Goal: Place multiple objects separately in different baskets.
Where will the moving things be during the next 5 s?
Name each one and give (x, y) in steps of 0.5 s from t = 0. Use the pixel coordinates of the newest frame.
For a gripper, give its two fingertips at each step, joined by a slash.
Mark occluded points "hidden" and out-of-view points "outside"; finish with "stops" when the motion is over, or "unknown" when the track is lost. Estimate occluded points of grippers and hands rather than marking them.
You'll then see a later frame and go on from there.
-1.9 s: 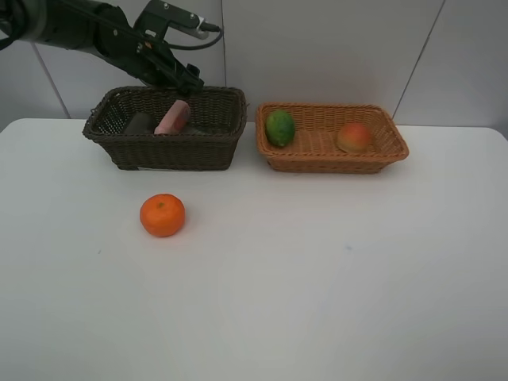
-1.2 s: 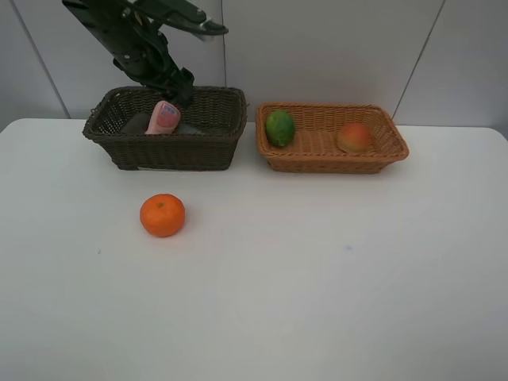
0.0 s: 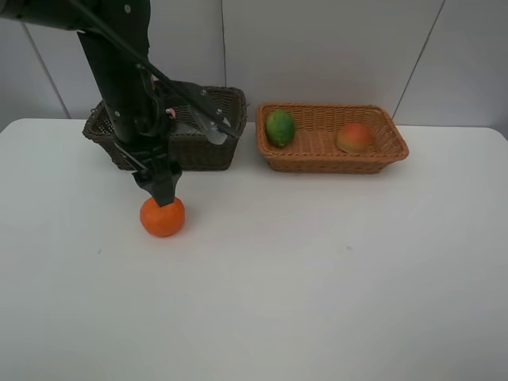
orange: (163, 215) (163, 215) (163, 215) (163, 215) (162, 215) (162, 216) (161, 216) (158, 217) (158, 217) (167, 208) (201, 173)
black robot gripper: (164, 206)/(161, 189) (168, 221)/(163, 202) (166, 225)/(161, 206) (165, 233)/(160, 213) (167, 236)/(161, 215) (169, 239)/(161, 217) (169, 241)/(161, 219) (166, 241)/(159, 220) (165, 241)/(159, 221) (178, 231)/(169, 212) (219, 191)/(205, 175)

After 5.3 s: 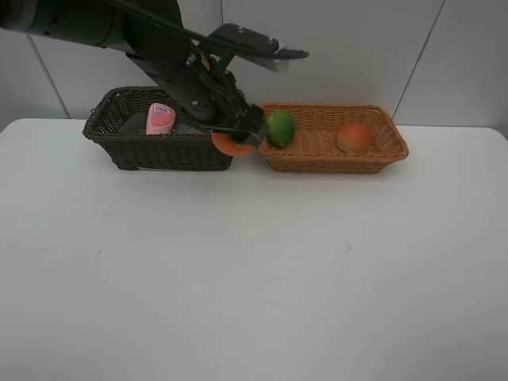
orange: (233, 137) (273, 114) (304, 107) (311, 113) (312, 112) (303, 133) (288, 144) stops
black robot gripper: (254, 148)/(238, 136) (292, 125)/(279, 115) (321, 118)/(310, 109) (327, 125)/(317, 114) (328, 125)/(318, 113) (328, 127)/(317, 113) (328, 128)/(317, 113) (327, 112)/(314, 100) (275, 88)/(264, 78) (146, 68)/(138, 58) outside

